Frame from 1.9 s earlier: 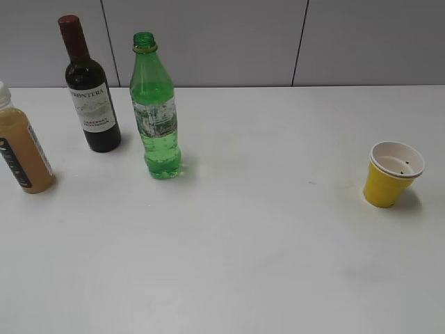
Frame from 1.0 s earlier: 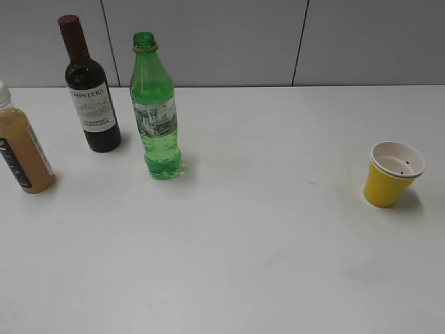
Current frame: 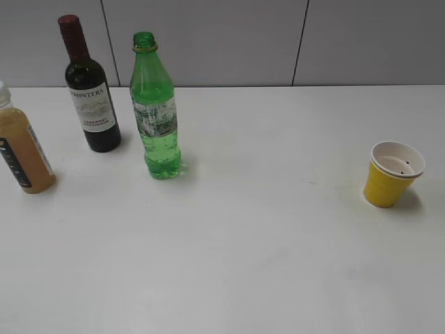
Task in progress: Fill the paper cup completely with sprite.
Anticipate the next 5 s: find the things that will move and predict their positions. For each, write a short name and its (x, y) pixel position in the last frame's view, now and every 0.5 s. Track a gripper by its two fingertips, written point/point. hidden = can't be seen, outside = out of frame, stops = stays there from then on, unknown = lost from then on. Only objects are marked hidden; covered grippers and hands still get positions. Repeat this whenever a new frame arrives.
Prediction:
yellow paper cup: (393, 174) (393, 174) (393, 174) (393, 174) (393, 174) (393, 174) (392, 173) (392, 172) (389, 168) (373, 153) (343, 154)
robot's right gripper: outside outside (414, 172)/outside (400, 214)/outside (389, 224)/(434, 222) (374, 214)/(417, 212) (365, 195)/(406, 193) (364, 185)/(402, 186) (364, 182)/(392, 183) (359, 164)/(385, 162) (314, 175)/(335, 163)

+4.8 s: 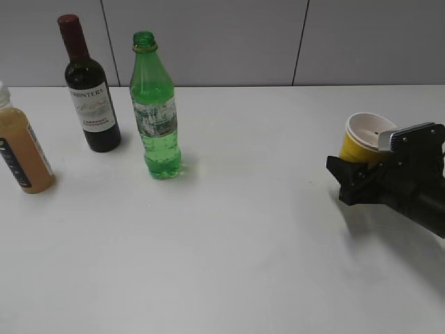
yellow paper cup: (364, 146) (319, 163) (242, 160) (209, 177) (198, 190) (191, 198) (190, 200) stops
robot's right gripper: (336, 161)/(360, 155) (288, 184)/(305, 166) (212, 185)/(221, 159) (190, 206)/(197, 180) (175, 220)/(181, 194) (172, 226)/(178, 198) (182, 231)/(191, 194) (235, 210)/(246, 177) (313, 157)/(340, 138) (393, 133)/(434, 130) (423, 92)/outside

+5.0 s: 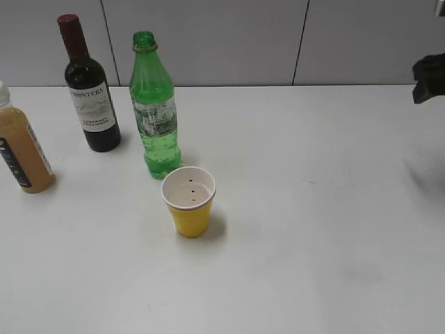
robot's right gripper: (422, 97)/outside (444, 75)/outside outside outside outside outside stops

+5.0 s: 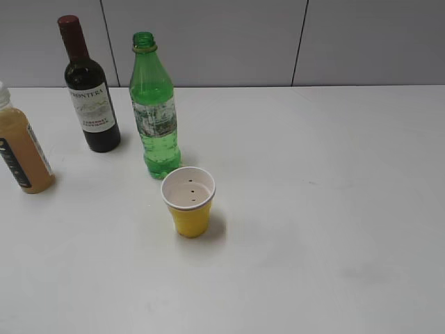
robot's left gripper: outside outside outside outside outside/(8, 51) (67, 60)/(110, 76) (92, 85)/(132, 100) (110, 100)/(150, 116) (124, 98)/(162, 112) (141, 99)/(176, 112) (154, 99)/(187, 111)

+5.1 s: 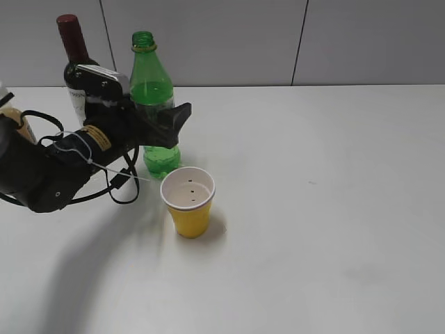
green Sprite bottle: (154, 108) (154, 108) (153, 109) (115, 104) (95, 110) (89, 124) (82, 136) (74, 141) (70, 143) (68, 139) (68, 134)
robot's left gripper: (155, 98)/(187, 111) (159, 104)/(186, 114) (159, 104)/(182, 113) (119, 96)/(146, 103) (77, 107)/(110, 115) (86, 112)/(120, 126) (77, 124)/(109, 145) (76, 122)/(103, 148) (74, 121)/(97, 150) (67, 115)/(87, 145) (69, 106)/(84, 137)

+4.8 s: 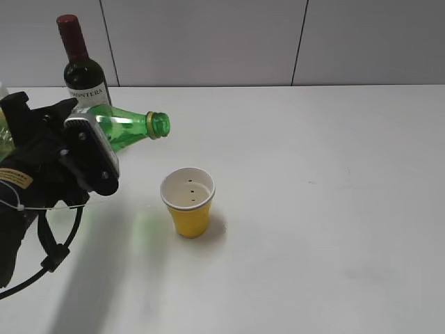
green Sprite bottle: (68, 133) (67, 136) (67, 138) (60, 138) (60, 139) (60, 139) (61, 140) (64, 136) (78, 128) (84, 113) (113, 92)
robot's left gripper: (70, 106)/(87, 137) (71, 112)/(83, 143) (68, 112)/(77, 144) (61, 114)/(70, 145) (61, 114)/(68, 145) (60, 113)/(67, 144) (67, 115)/(72, 146) (58, 115)/(76, 144) (70, 115)/(101, 137) (82, 107)/(115, 118) (117, 91)/(144, 100)

